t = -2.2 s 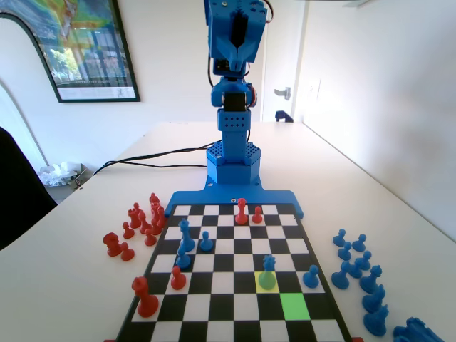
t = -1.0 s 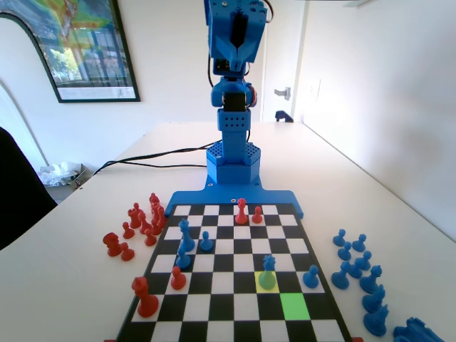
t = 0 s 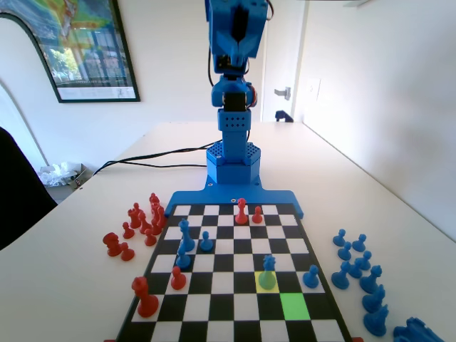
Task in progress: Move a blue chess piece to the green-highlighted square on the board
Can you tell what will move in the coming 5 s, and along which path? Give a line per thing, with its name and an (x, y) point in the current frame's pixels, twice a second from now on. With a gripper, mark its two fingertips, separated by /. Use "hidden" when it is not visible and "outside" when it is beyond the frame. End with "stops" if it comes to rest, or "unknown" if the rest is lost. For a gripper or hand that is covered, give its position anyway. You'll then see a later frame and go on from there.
blue chess queen: (268, 273) (268, 273) (268, 273) (268, 273) (268, 273) (268, 273) (268, 273) (268, 273) (270, 273) (286, 279) (296, 290)
gripper: (234, 70)/(234, 70) (233, 91)/(233, 91) (232, 186)/(232, 186) (251, 245)/(261, 245) (260, 268)/(271, 268) (264, 276)/(275, 275) (261, 283)/(272, 283) (258, 287)/(268, 287) (260, 283)/(264, 283) (278, 297)/(283, 297) (289, 305)/(294, 305)

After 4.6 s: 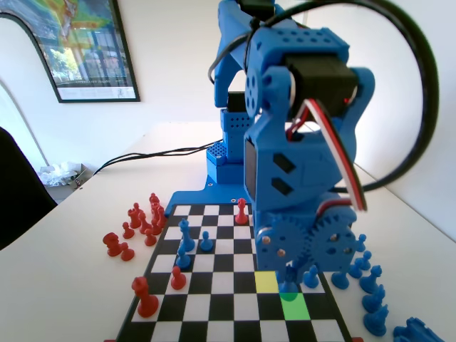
blue chess queen: (289, 283) (297, 291) (296, 297) stops
gripper: (278, 298)/(282, 298) (288, 307)/(293, 307) (287, 313)/(292, 313) (288, 318)/(299, 318) (283, 321)/(306, 321) (296, 279)/(297, 279) (266, 119)/(266, 119) (237, 76)/(237, 76) (235, 99)/(235, 99) (231, 89)/(231, 89) (227, 89)/(227, 89)

